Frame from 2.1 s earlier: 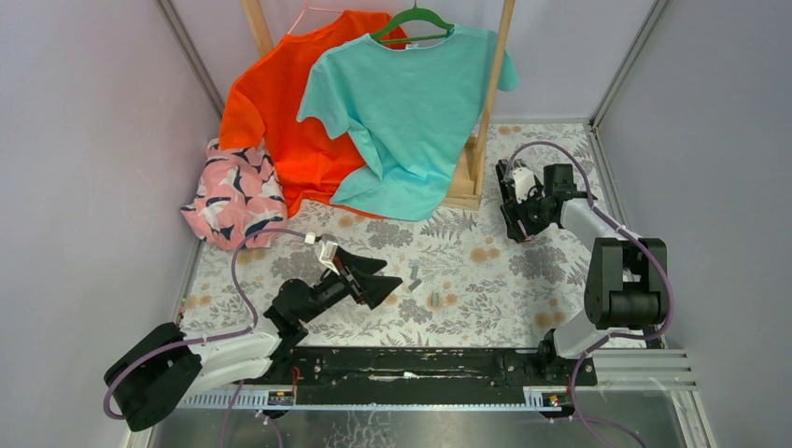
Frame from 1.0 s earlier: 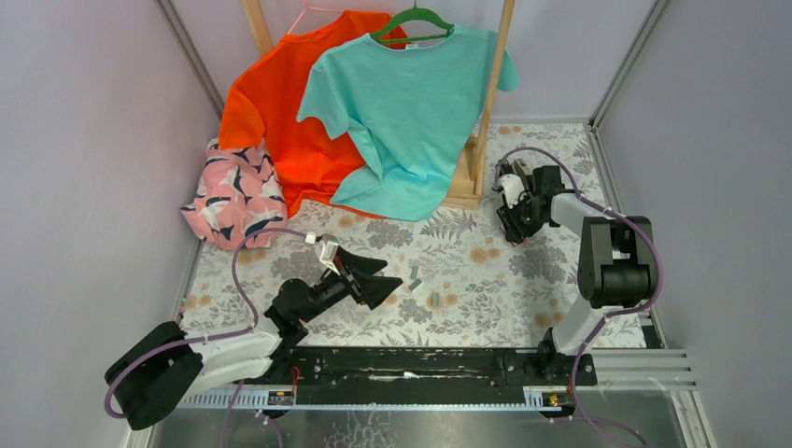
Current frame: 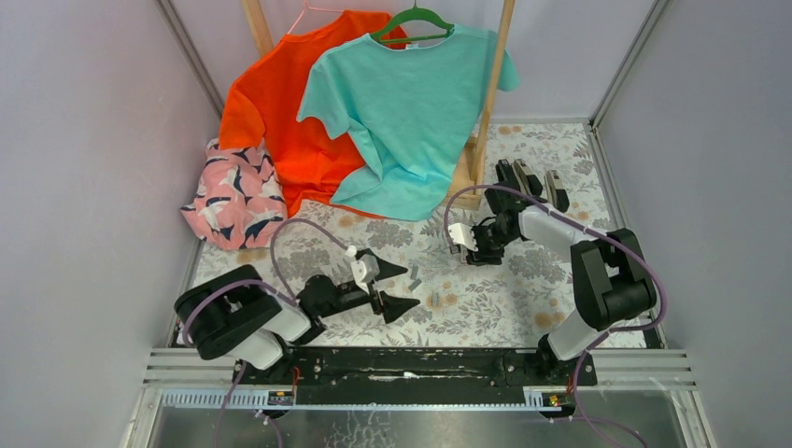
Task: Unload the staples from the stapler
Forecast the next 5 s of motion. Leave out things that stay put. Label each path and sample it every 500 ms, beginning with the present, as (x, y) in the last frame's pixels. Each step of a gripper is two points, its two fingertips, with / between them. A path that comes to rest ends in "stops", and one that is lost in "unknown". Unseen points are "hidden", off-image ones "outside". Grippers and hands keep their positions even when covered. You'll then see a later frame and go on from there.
robot's left gripper: (406, 269)/(419, 298) (418, 266)/(430, 297) (439, 252)/(450, 283) (451, 246)/(460, 274) (454, 247)/(463, 271) (455, 244)/(462, 264) (458, 247)/(464, 263) (460, 248)/(465, 261) stops
robot's right gripper: (476, 266)/(472, 250) (470, 267)/(464, 247) (478, 241)/(488, 236) (477, 242)/(486, 245) (481, 246)/(489, 253) stops

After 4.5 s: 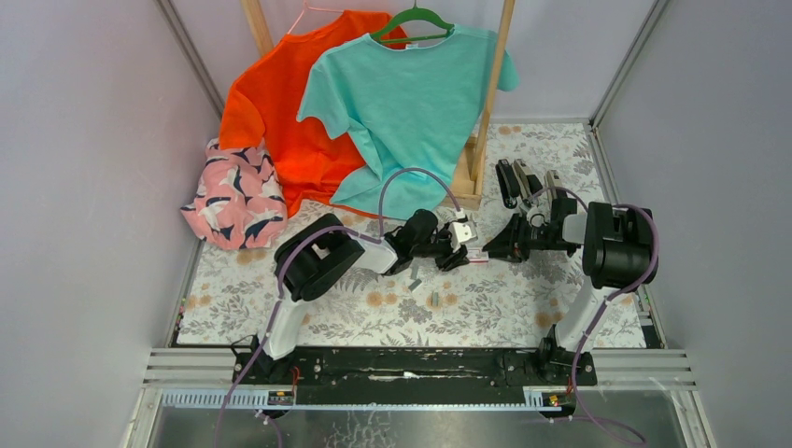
robot's left gripper: (463, 247)/(468, 261) (465, 248)/(470, 262) (466, 248)/(470, 262) (467, 248)/(471, 262) (466, 247)/(473, 269) (451, 242)/(458, 269) (458, 252)/(464, 279) (463, 250)/(468, 270) stops

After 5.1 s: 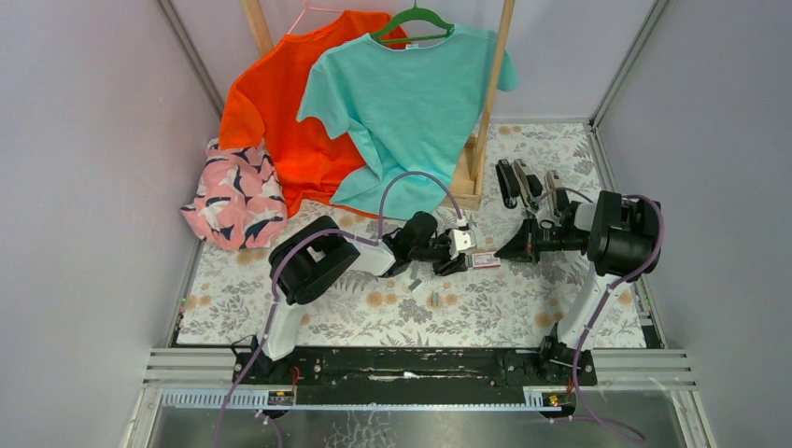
red and white staple box sleeve: (486, 260) (491, 257) (498, 255) (502, 256) (507, 254) stops
robot's left gripper: (462, 253)/(465, 266) (461, 253)/(464, 265) (461, 253)/(464, 265) (460, 250)/(464, 268) (456, 246)/(463, 268) (430, 248)/(440, 269) (386, 239)/(404, 262) (380, 252)/(396, 259) (400, 261)/(419, 266) (441, 245)/(467, 251) (443, 250)/(463, 254)
robot's right gripper: (495, 255)/(495, 255) (500, 251)/(501, 251) (507, 250)/(507, 250) (512, 247)/(514, 251) (515, 244)/(518, 249) (524, 239)/(529, 241) (490, 247)/(490, 247) (464, 224)/(464, 222) (475, 235)/(476, 233) (480, 241)/(482, 240) (490, 254)/(490, 254)

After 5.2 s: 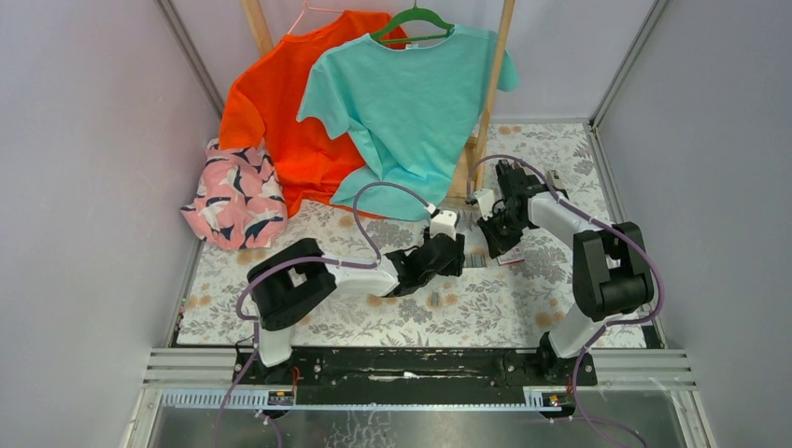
robot's left gripper: (445, 253)/(462, 256) (448, 256)/(464, 260) (450, 257)/(464, 261) (448, 258)/(464, 262) (443, 261)/(458, 265) (433, 262)/(448, 267) (415, 268)/(429, 277) (408, 278)/(420, 288) (409, 281)/(418, 288) (411, 283)/(415, 287) (422, 284)/(426, 287)
robot's right gripper: (491, 257)/(491, 257) (485, 260)/(485, 260) (484, 261)/(484, 261) (478, 255)/(486, 249) (475, 263)/(485, 256) (476, 261)/(486, 254) (472, 243)/(480, 234) stops

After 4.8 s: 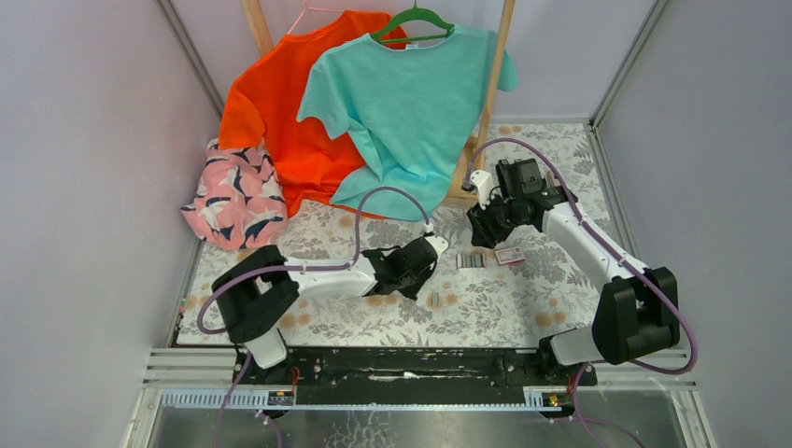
robot's left gripper: (414, 285)/(417, 288) (457, 269)/(460, 272) (469, 261)/(473, 262) (467, 254)/(472, 255) (438, 273)/(442, 276) (421, 276)/(425, 280) (425, 267)/(438, 280) (385, 249)/(410, 270) (360, 257)/(387, 271) stops
robot's right gripper: (471, 244)/(479, 234) (482, 233)/(492, 225) (493, 221)/(504, 214) (492, 218)/(504, 212) (483, 222)/(492, 213) (478, 229)/(485, 219) (478, 234)/(485, 222) (463, 277)/(457, 240) (429, 283)/(423, 269) (429, 289)/(424, 278) (426, 282)/(421, 271)

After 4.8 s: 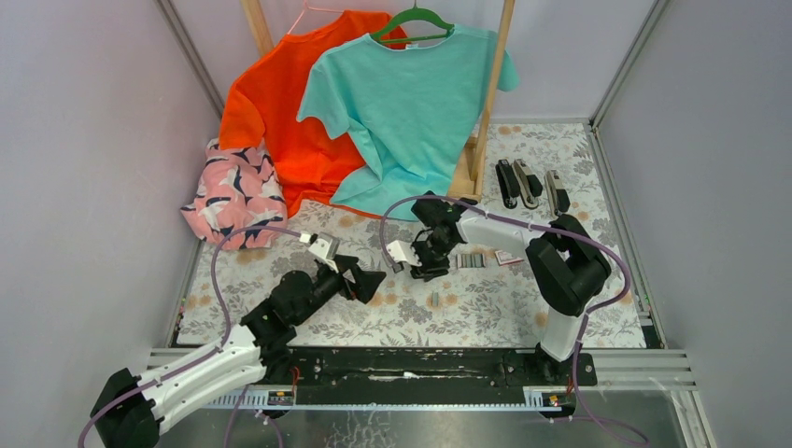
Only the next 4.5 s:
robot's right gripper: (425, 282)/(420, 271) (428, 284)/(423, 273) (428, 281)/(425, 275) (428, 281)/(425, 275) (427, 280)/(426, 276) (428, 266)/(429, 262) (454, 255)/(458, 253) (466, 245)/(470, 244) (469, 250)/(473, 250) (469, 253)/(473, 253)

